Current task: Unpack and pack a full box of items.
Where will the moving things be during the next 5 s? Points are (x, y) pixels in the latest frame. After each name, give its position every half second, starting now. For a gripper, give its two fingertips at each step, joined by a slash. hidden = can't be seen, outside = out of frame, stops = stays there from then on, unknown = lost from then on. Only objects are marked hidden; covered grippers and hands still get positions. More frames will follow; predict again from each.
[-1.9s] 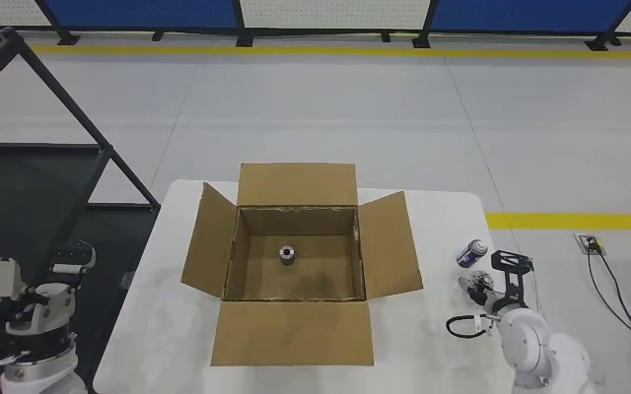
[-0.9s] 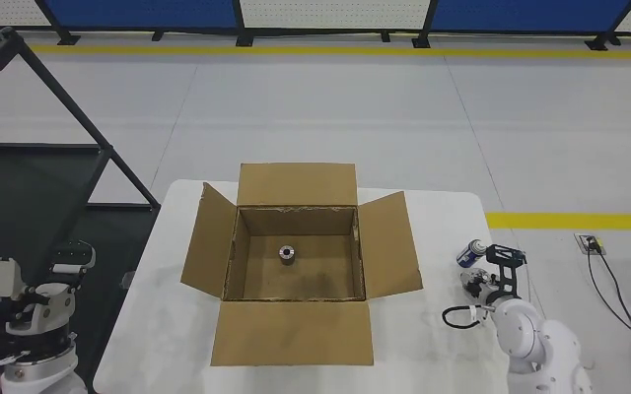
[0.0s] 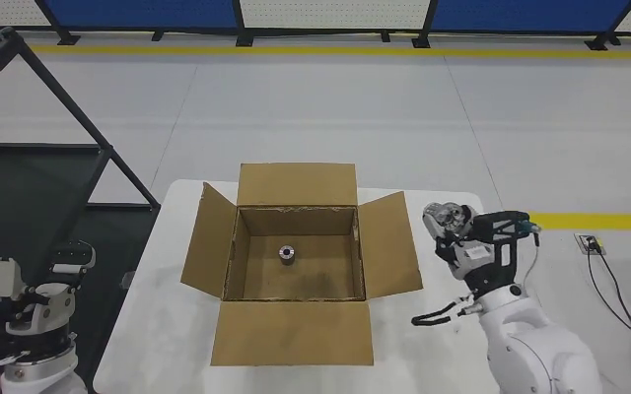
round silver metal part: (449, 219) (326, 227) (318, 238) (310, 250) stops
robot's right gripper: (428, 213)/(455, 209) (312, 232)/(334, 216) (300, 246)/(318, 232) (301, 255)/(318, 241) (304, 254)/(320, 241) (303, 254)/(321, 240) (296, 256)/(326, 232) (292, 256)/(334, 223) (320, 242)/(374, 204) (446, 219)/(518, 220) (453, 247)/(514, 253)

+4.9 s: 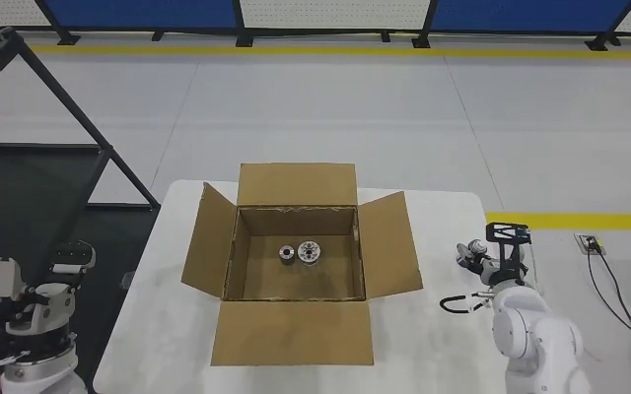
blue spray can: (471, 254) (472, 247) (473, 240) (445, 230) (373, 214) (324, 246) (294, 266) (293, 266) (293, 266) (293, 266) hidden
robot's right gripper: (456, 244)/(520, 250) (449, 247)/(505, 255) (468, 239)/(487, 243) (471, 211)/(487, 213) (367, 212)/(383, 203) (293, 255)/(304, 242) (279, 269)/(288, 255) (284, 271)/(292, 258) (280, 273)/(294, 252) (273, 281)/(300, 239) (266, 278)/(305, 222)

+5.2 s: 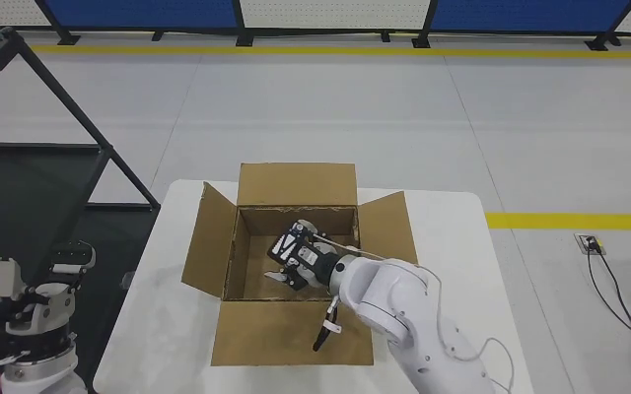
robot's left gripper: (78, 241)/(1, 262) (145, 241)/(102, 245) (196, 251)/(180, 249) (240, 262)/(239, 261) (252, 262)/(257, 259) (252, 262)/(257, 257) (254, 260)/(258, 255) (257, 263)/(264, 258) (264, 265)/(274, 259) (265, 266)/(276, 257) (259, 260)/(263, 256)
robot's right gripper: (266, 278)/(305, 222) (271, 278)/(305, 222) (353, 257)/(377, 208) (422, 254)/(429, 229) (406, 253)/(411, 230) (362, 269)/(367, 233) (323, 270)/(332, 238) (311, 271)/(326, 242) (300, 273)/(320, 246) (299, 272)/(320, 246) (307, 259)/(322, 233)

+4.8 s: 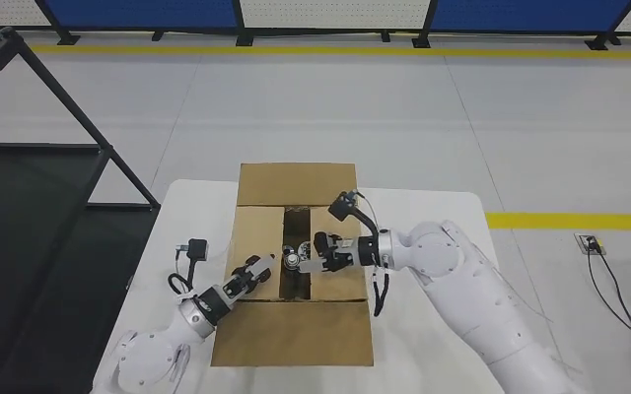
robot's left gripper: (263, 262)/(271, 255) (238, 267)/(231, 271) (207, 288)/(190, 290) (205, 296)/(196, 294) (212, 314)/(208, 315) (222, 334)/(224, 342) (229, 332)/(230, 342) (232, 323)/(229, 336) (231, 301)/(223, 317) (233, 282)/(242, 298) (239, 270)/(257, 285)
robot's right gripper: (299, 269)/(317, 241) (327, 233)/(339, 215) (352, 189)/(370, 191) (350, 189)/(370, 193) (342, 181)/(367, 188) (335, 181)/(356, 187) (338, 179)/(355, 183) (343, 181)/(357, 179) (339, 192)/(350, 181) (339, 193)/(348, 186) (330, 199)/(341, 198)

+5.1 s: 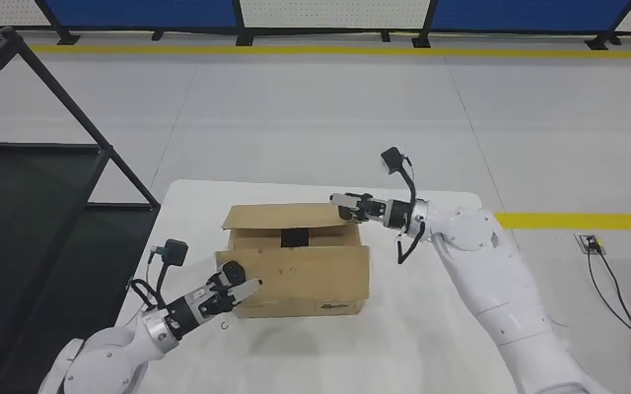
robot's left gripper: (239, 268)/(260, 282) (245, 259)/(270, 272) (249, 252)/(277, 261) (253, 248)/(283, 256) (256, 247)/(289, 255) (258, 246)/(285, 255) (197, 247)/(190, 245) (194, 248)/(192, 237) (195, 270)/(182, 247) (204, 283)/(188, 256) (213, 279)/(191, 250)
robot's right gripper: (332, 198)/(342, 204) (338, 193)/(345, 211) (338, 189)/(343, 225) (332, 202)/(339, 235) (334, 201)/(338, 234) (338, 206)/(344, 236) (338, 217)/(345, 242) stops

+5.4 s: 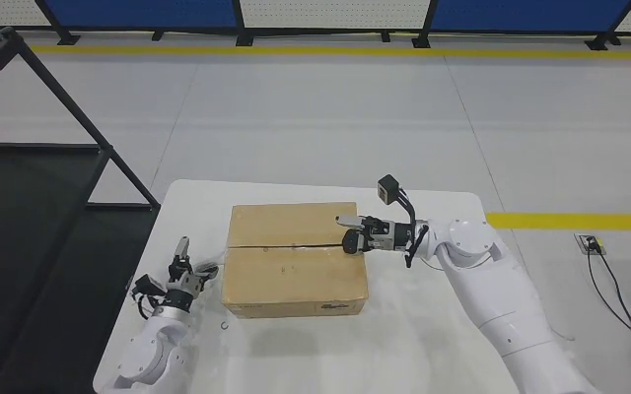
clear tape strip: (184, 269) (173, 259) (162, 250) (151, 240) (153, 227) (176, 218) (216, 222) (246, 226) (258, 226) (253, 223) (247, 220)
robot's left gripper: (211, 265)/(183, 236) (192, 249)/(153, 224) (182, 242)/(139, 220) (180, 238)/(136, 217) (183, 231)/(138, 212) (198, 228)/(159, 211) (222, 226)/(194, 208) (239, 227)/(218, 209) (260, 229)/(247, 209) (275, 235)/(270, 215) (218, 240)/(190, 235)
robot's right gripper: (338, 217)/(345, 242) (338, 217)/(345, 242) (337, 217)/(345, 242) (331, 215)/(341, 241) (334, 215)/(344, 242) (338, 213)/(346, 241) (343, 213)/(349, 242) (346, 213)/(351, 242) (350, 213)/(354, 242) stops

